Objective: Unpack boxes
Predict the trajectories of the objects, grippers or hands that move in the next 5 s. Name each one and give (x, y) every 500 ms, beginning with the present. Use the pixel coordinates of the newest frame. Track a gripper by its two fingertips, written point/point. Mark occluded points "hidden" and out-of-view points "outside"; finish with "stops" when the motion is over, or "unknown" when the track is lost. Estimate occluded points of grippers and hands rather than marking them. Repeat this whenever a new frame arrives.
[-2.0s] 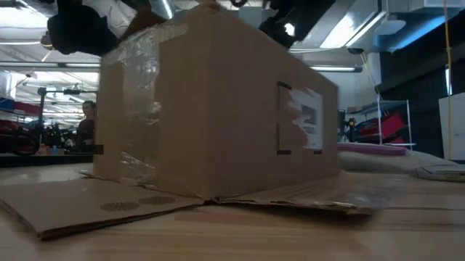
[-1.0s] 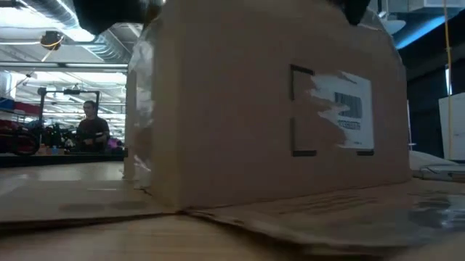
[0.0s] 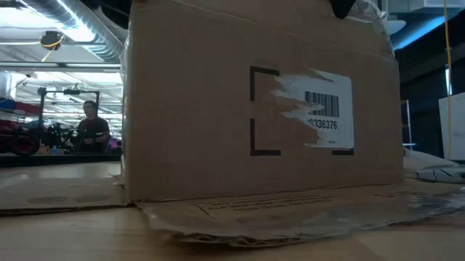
brown cardboard box: (260, 113) (266, 113) (262, 107) (246, 92) (238, 99) (242, 95) (242, 92) (242, 94) (235, 104) (238, 99) (243, 106)
robot's left gripper: (180, 39)/(179, 27) (200, 67)/(207, 66) (221, 59)/(221, 59) (208, 81)/(208, 81) (188, 67)/(188, 67) (189, 58)/(189, 58) (189, 51)/(189, 51) (189, 51)/(189, 51) (185, 57)/(185, 57) (193, 48)/(196, 44) outside
robot's right gripper: (338, 22)/(337, 22) (355, 7)/(355, 7) (330, 27)/(330, 27) (302, 19)/(302, 19) (313, 4)/(307, 4) outside (247, 34)/(257, 44) (270, 79)/(277, 76) (278, 64)/(280, 63) stops

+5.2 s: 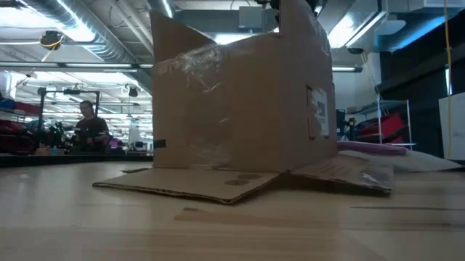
brown cardboard box: (246, 109) (249, 108) (251, 107) (249, 107) (247, 107) (244, 109) (243, 110) (242, 112) (247, 108) (253, 103) (272, 101)
robot's left gripper: outside (243, 25)/outside (250, 59)/(233, 41) (237, 56)/(221, 31) (203, 40)/(191, 23) (228, 6)/outside (224, 52)/(216, 39) (210, 57)/(202, 47) (199, 105)/(193, 98) (221, 38)/(211, 12) (230, 79)/(222, 54)
robot's right gripper: (280, 62)/(280, 62) (281, 63)/(281, 63) (279, 62)/(279, 62) (278, 61)/(278, 61) (277, 61)/(277, 61) (274, 60)/(274, 60) (273, 60)/(273, 60) (272, 60)/(272, 60) (273, 60)/(273, 60) (269, 58)/(269, 58) (269, 59)/(269, 59)

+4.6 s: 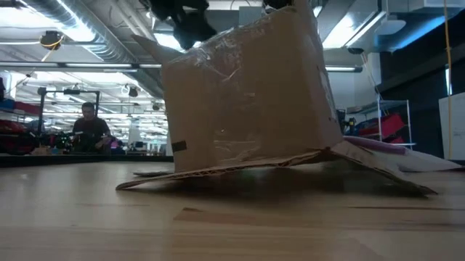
brown cardboard box: (253, 103) (277, 100) (293, 97) (273, 91) (241, 83) (225, 81) (238, 81) (247, 101) (259, 111) (280, 107) (271, 138)
white mesh pouch with purple zipper: (384, 156) (384, 156) (384, 156) (383, 154) (378, 150) (374, 144) (373, 145) (372, 148) (371, 149) (371, 150) (367, 152)
robot's left gripper: (220, 40)/(208, 10) (230, 83)/(223, 57) (234, 71)/(224, 35) (225, 44)/(225, 42) (181, 23)/(181, 23) (150, 26)/(150, 26) (148, 48)/(148, 48) (148, 81)/(148, 81) (140, 103)/(140, 103) (157, 87)/(157, 84) (156, 92)/(156, 76)
robot's right gripper: (269, 58)/(269, 58) (269, 59)/(269, 59) (269, 60)/(269, 60) (270, 61)/(270, 61) (275, 55)/(275, 55) (282, 35)/(282, 35) (298, 18)/(298, 18) (302, 57)/(302, 57) (309, 73)/(309, 73) (316, 58)/(315, 58) (319, 50)/(304, 69)

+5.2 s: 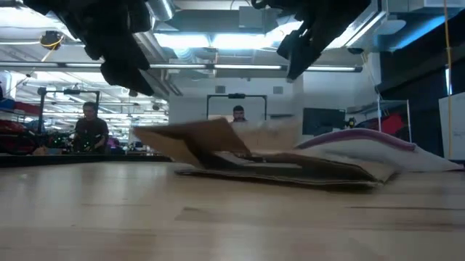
brown cardboard box: (264, 154) (263, 154) (253, 161) (221, 157) (220, 158) (218, 170) (194, 174) (171, 178) (171, 176) stops
robot's left gripper: (153, 93)/(149, 69) (183, 101)/(202, 87) (180, 179)/(203, 174) (163, 151)/(176, 141) (167, 141)/(179, 124) (141, 157)/(150, 141) (138, 173)/(152, 167) (140, 167)/(158, 167) (142, 163)/(160, 162) (164, 105)/(178, 85) (177, 71)/(175, 19)
robot's right gripper: (313, 54)/(293, 77) (269, 81)/(269, 86) (270, 81)/(276, 88) (237, 84)/(240, 86) (226, 134)/(226, 134) (233, 173)/(233, 173) (244, 179)/(244, 179) (253, 173)/(253, 173) (256, 166)/(256, 166) (254, 110)/(252, 116) (365, 74)/(340, 81)

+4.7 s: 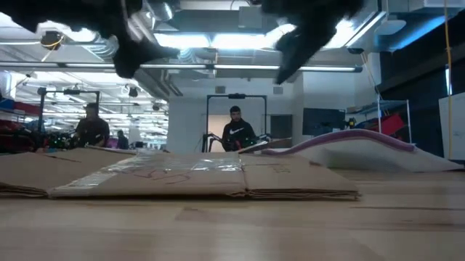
robot's left gripper: (181, 56)/(182, 12) (189, 57)/outside (179, 97)/(181, 46) (152, 142)/(153, 116) (144, 151)/(145, 130) stops
robot's right gripper: (282, 78)/(275, 87) (426, 89)/(386, 93) outside outside outside outside outside outside outside outside outside

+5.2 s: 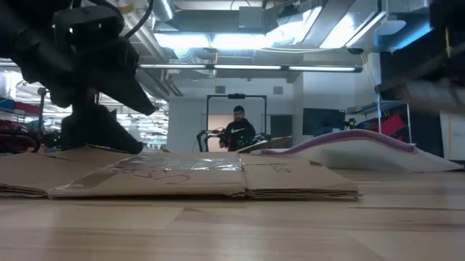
brown cardboard box: (171, 173) (199, 172) (207, 172) stops
gray utility knife: (437, 98) (333, 33) (289, 15) (267, 13) (245, 12) (243, 14) stops
robot's left gripper: (142, 150)/(152, 116) (170, 118)/(185, 67) (199, 5)/outside (212, 12)/outside (227, 4)/outside (230, 5)/outside (234, 7)/outside (236, 15)/outside (238, 14)/outside (238, 10)/outside (239, 9)/outside
robot's right gripper: outside (342, 36)/(339, 47) outside outside (242, 0)/(241, 8) (237, 7)/(237, 15) (237, 15)/(237, 23) (237, 8)/(237, 16) stops

